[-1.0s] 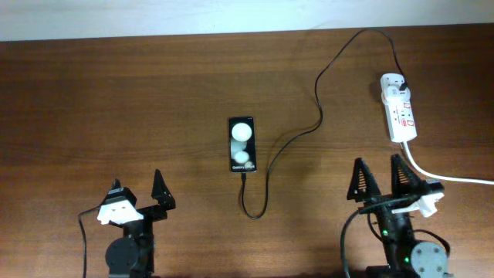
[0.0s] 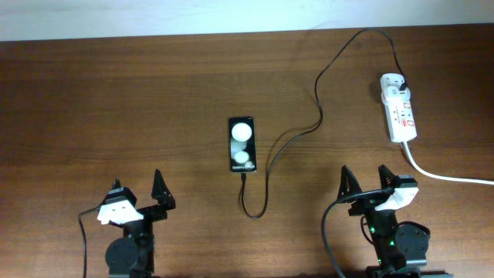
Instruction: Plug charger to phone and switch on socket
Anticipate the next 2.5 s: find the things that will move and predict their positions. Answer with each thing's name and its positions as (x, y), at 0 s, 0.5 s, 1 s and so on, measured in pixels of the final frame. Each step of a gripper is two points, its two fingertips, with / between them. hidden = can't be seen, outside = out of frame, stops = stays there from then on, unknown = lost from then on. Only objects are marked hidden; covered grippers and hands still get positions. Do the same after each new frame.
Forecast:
robot's left gripper: (117, 183)/(155, 172) (117, 183)/(155, 172) (121, 178)/(164, 176) stops

